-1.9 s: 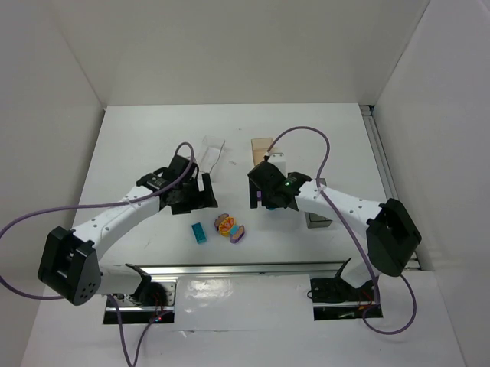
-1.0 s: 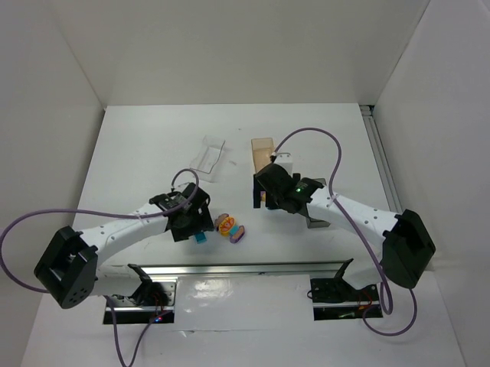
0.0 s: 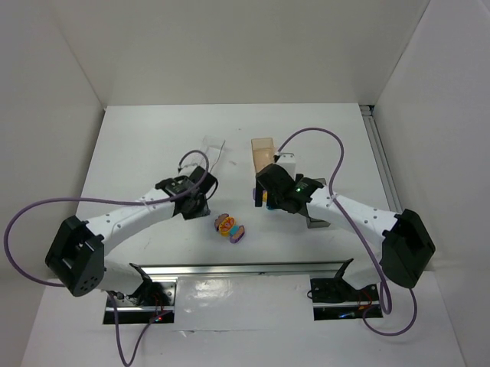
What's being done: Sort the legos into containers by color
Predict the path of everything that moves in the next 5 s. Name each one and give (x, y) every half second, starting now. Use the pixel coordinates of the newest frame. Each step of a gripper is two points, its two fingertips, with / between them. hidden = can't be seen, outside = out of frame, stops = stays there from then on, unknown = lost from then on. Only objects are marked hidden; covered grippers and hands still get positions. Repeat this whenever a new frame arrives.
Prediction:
teal rectangular brick: hidden (208, 154) (206, 163) hidden hidden hidden hidden (207, 161) stops
yellow rectangular brick: hidden (287, 186) (287, 186) hidden hidden (288, 186) (287, 187) (279, 172) (269, 160) (261, 154) (261, 154)
robot's left gripper: (196, 214)/(204, 212) (205, 158)/(213, 157) (197, 164)/(220, 161) (211, 172)/(235, 170) (217, 184)/(240, 183) (216, 185)/(239, 184) (216, 187)/(239, 186) (195, 180)/(219, 176) (190, 184)/(215, 178) stops
robot's right gripper: (262, 198)/(288, 199) (282, 180)/(309, 186) (277, 184)/(303, 188) (271, 194)/(291, 195) (279, 191)/(301, 193) (280, 183)/(300, 183) (280, 185)/(289, 185) (275, 169)/(284, 169) (256, 149)/(276, 150) (262, 189)/(286, 185) (257, 199)/(274, 191)

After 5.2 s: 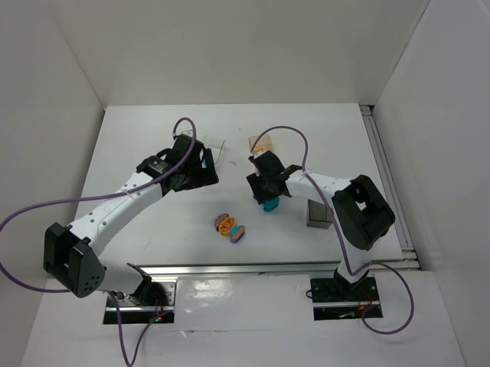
teal rounded brick: (271, 203) (269, 201) (267, 196) (267, 187) (270, 190) (270, 189) (270, 187) (268, 188) (267, 191) (263, 199) (257, 206)
purple rounded brick: hidden hidden (258, 181) (260, 169) (267, 170) (266, 169) (268, 167) (267, 167) (267, 170) (264, 179) (259, 187)
small yellow brick: hidden hidden hidden (263, 179) (268, 180) (266, 179) (267, 177) (266, 177) (265, 180) (263, 188) (259, 196)
robot's left gripper: (191, 184)/(215, 179) (191, 184)/(216, 179) (192, 184)/(216, 180) (215, 186)/(236, 184) (234, 192)/(250, 190) (248, 197)/(263, 194) (252, 197)/(269, 195) (258, 188)/(272, 188) (262, 191)/(268, 191) (260, 199)/(266, 199) (252, 206)/(258, 207)
robot's right gripper: (259, 199)/(273, 192) (261, 196)/(269, 192) (258, 187)/(266, 184) (263, 177)/(272, 175) (269, 178)/(277, 179) (268, 176)/(276, 178) (269, 175)/(277, 177) (266, 176)/(274, 178) (267, 178)/(275, 181) (266, 186)/(274, 189) (261, 189)/(277, 195)

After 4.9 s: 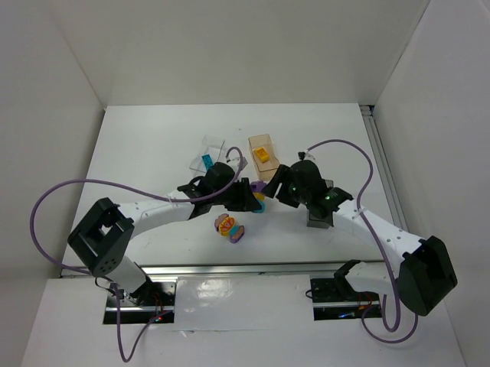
teal rounded brick: (257, 206) (257, 206) (257, 207) (250, 201) (227, 161) (210, 153) (209, 158) hidden hidden hidden hidden
purple rounded brick: (259, 187) (258, 187) (258, 187) (265, 183) (278, 179) (281, 182) (278, 183) (277, 183) (277, 183) (277, 183) (274, 171)
small yellow brick: (259, 196) (259, 196) (259, 195) (266, 192) (277, 188) (280, 190) (279, 192) (278, 192) stops
robot's left gripper: (252, 206)/(258, 207) (252, 206)/(258, 207) (251, 207)/(258, 208) (251, 208)/(257, 209) (220, 155)/(228, 153) (206, 151)/(218, 149) (210, 150)/(231, 147) (254, 176)/(270, 175) (266, 185)/(278, 185) (275, 185)/(275, 185) (270, 174)/(271, 174)
robot's right gripper: (263, 190)/(278, 196) (257, 192)/(272, 199) (253, 195)/(264, 200) (262, 189)/(269, 193) (276, 186)/(283, 189) (279, 190)/(287, 194) (278, 193)/(286, 196) (277, 193)/(285, 194) (275, 194)/(284, 195) stops

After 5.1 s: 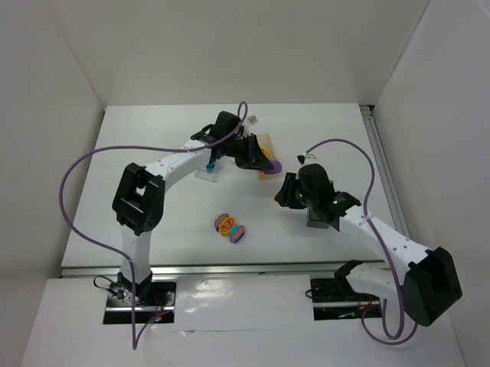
purple rounded brick: (273, 167) (223, 146) (223, 152) (241, 163) (240, 161) (258, 168) (295, 186) (295, 191) stops
small yellow brick: (279, 197) (264, 161) (266, 162) (267, 163) (267, 163) hidden hidden hidden (267, 163) stops
dark gray container: (320, 204) (320, 204) (320, 204) (320, 204) (309, 197) (300, 190) stops
robot's left gripper: (266, 169)/(268, 169) (210, 143)/(212, 143) (212, 156)/(214, 155) (240, 168)/(242, 168) (232, 163)/(234, 163) (258, 168)/(260, 168) (281, 176)/(300, 179) (231, 161)/(248, 161) (174, 181)/(190, 175) (171, 179)/(187, 172) (183, 184)/(202, 175)
robot's right gripper: (276, 198)/(285, 198) (262, 166)/(271, 167) (263, 155)/(281, 158) (298, 180)/(316, 188) (278, 178)/(295, 184) (302, 154)/(322, 163) (332, 169)/(353, 183) (289, 184)/(311, 188) (228, 229)/(247, 214) (221, 233)/(237, 216) (228, 233)/(241, 219)

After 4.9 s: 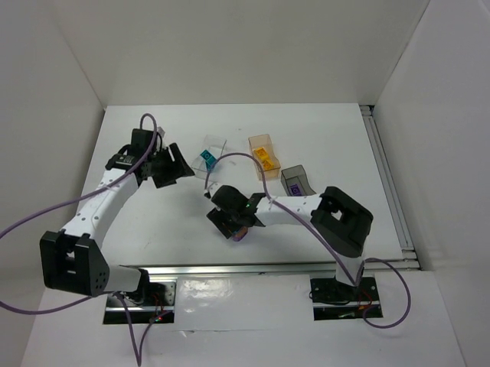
purple brick with orange pattern: hidden hidden hidden hidden hidden (239, 182) (258, 167) (284, 164) (290, 180) stops
yellow round brick with red pattern: hidden (236, 216) (237, 217) (243, 212) (247, 209) (254, 212) hidden hidden hidden (301, 172) (275, 168)
purple brick with orange pattern: (240, 233) (246, 223) (247, 223) (252, 219) (256, 216) (261, 222) hidden hidden hidden (299, 187) (272, 184)
robot's left gripper: (176, 181)/(192, 173) (216, 198)/(229, 192) (228, 204)/(236, 200) (232, 200)/(236, 198) (236, 207)/(244, 203) (239, 200)/(243, 198) (247, 179)/(251, 177) (293, 172)/(299, 172) (289, 180)/(305, 178) (250, 168)/(267, 169) (246, 198)/(262, 198)
robot's right gripper: (224, 231)/(237, 218) (227, 219)/(241, 205) (229, 218)/(243, 204) (233, 212)/(247, 201) (236, 210)/(251, 199) (239, 212)/(253, 202) (261, 202)/(279, 197) (318, 175)/(337, 185) (327, 180)/(347, 190) (301, 170)/(320, 177) (258, 167)/(275, 173)

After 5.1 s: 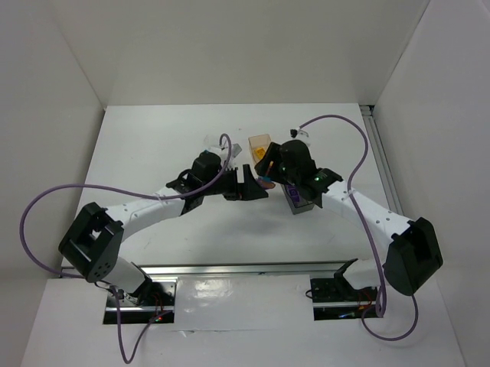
yellow round brick with red pattern: (269, 167) (268, 165) (269, 164) (275, 160) (281, 156) (314, 157) (330, 159) (319, 163) (282, 156) (263, 149) (261, 151)
small teal square brick: (266, 178) (263, 177) (263, 177) (268, 183) (274, 190) (279, 204) stops
purple brick with orange pattern: (266, 183) (263, 182) (261, 181) (256, 182) (251, 184) hidden (296, 186) stops
robot's left gripper: (250, 194)/(266, 194) (251, 185)/(265, 185) (257, 184)/(263, 184) (256, 184)/(262, 183) (246, 188)/(253, 187) (268, 184)/(274, 184) (285, 178)/(302, 180) (269, 162)/(287, 164) (199, 162)/(219, 156) (191, 163)/(211, 155) (189, 168)/(208, 160)
robot's right gripper: (257, 166)/(273, 172) (254, 165)/(270, 171) (252, 163)/(268, 169) (255, 161)/(270, 168) (270, 152)/(284, 161) (300, 153)/(315, 163) (326, 154)/(340, 166) (314, 159)/(329, 169) (274, 151)/(290, 156) (257, 142)/(277, 147) (253, 187)/(271, 188)

